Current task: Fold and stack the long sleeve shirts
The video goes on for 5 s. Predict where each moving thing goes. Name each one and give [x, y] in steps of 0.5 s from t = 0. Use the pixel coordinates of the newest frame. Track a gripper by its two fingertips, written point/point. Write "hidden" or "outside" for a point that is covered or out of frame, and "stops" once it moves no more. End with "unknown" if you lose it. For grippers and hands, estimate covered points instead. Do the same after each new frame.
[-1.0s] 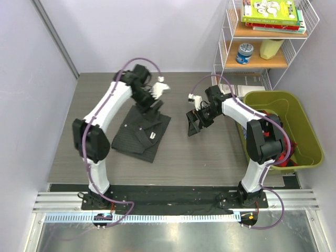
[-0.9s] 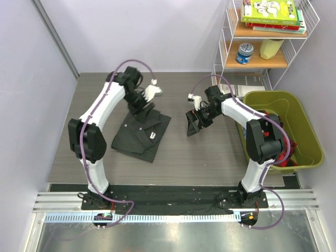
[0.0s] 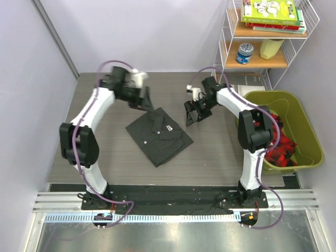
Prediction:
folded dark striped shirt: [159, 137] [158, 133] [146, 133] [141, 132] [147, 137] [160, 145] stops
robot's left gripper: [148, 111]/[156, 112] [123, 124]/[131, 123] [122, 132]/[134, 135] [140, 135]/[150, 139] [155, 141]/[164, 145] [135, 131]/[143, 132] [130, 141]/[137, 142] [130, 143]/[137, 144] [127, 143]/[134, 144] [132, 143]/[134, 143] [134, 141]/[134, 141]
robot's right gripper: [187, 126]/[197, 122] [173, 122]/[173, 122] [150, 119]/[158, 108] [178, 90]/[193, 82] [183, 116]/[192, 112] [184, 127]/[187, 126] [180, 132]/[183, 130] [179, 131]/[181, 130] [179, 131]/[181, 130] [180, 131]/[180, 131] [182, 129]/[182, 129]

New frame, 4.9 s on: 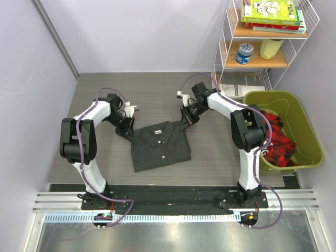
folded dark striped shirt: [160, 145] [160, 145] [160, 144] [156, 143] [155, 143] [123, 134] [99, 124] [99, 124] [99, 114] [99, 102] [98, 91]
robot's left gripper: [134, 141]/[134, 141] [134, 139]/[134, 139] [131, 142]/[131, 142] [119, 132]/[126, 132] [152, 139]/[164, 146] [117, 132]/[128, 139] [95, 116]/[105, 125] [97, 141]/[114, 142] [97, 144]/[114, 142] [97, 120]/[113, 119] [98, 107]/[113, 106]
robot's right gripper: [182, 130]/[182, 130] [185, 128]/[185, 128] [183, 131]/[183, 131] [178, 126]/[187, 124] [189, 123]/[200, 122] [190, 125]/[201, 122] [191, 124]/[202, 122] [191, 124]/[203, 121] stops

